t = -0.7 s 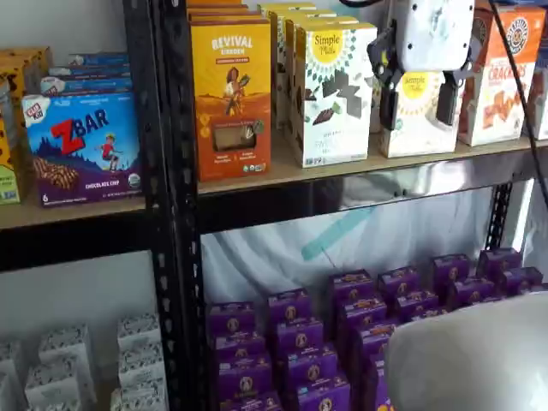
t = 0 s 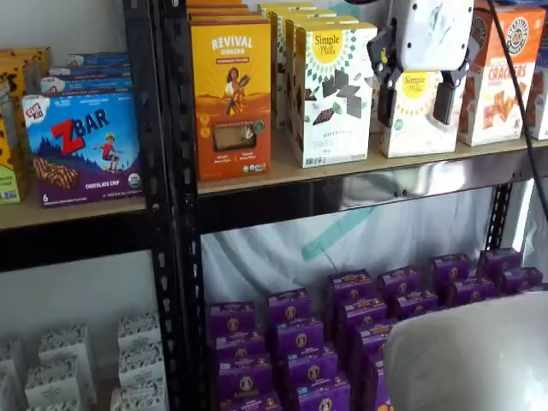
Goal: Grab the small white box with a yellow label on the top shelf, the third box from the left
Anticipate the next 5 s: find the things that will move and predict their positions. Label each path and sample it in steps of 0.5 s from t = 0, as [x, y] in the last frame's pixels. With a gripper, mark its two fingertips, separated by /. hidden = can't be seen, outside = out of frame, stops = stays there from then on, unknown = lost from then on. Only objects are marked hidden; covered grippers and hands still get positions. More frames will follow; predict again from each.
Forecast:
white gripper with black fingers: [385, 126]/[442, 122] [388, 124]/[442, 119] [390, 122]/[443, 116] [394, 120]/[445, 113] [399, 117]/[449, 111] [402, 116]/[452, 109] [405, 115]/[455, 107] [408, 113]/[458, 106] [410, 112]/[459, 105] [410, 107]/[459, 99] [410, 100]/[458, 93]

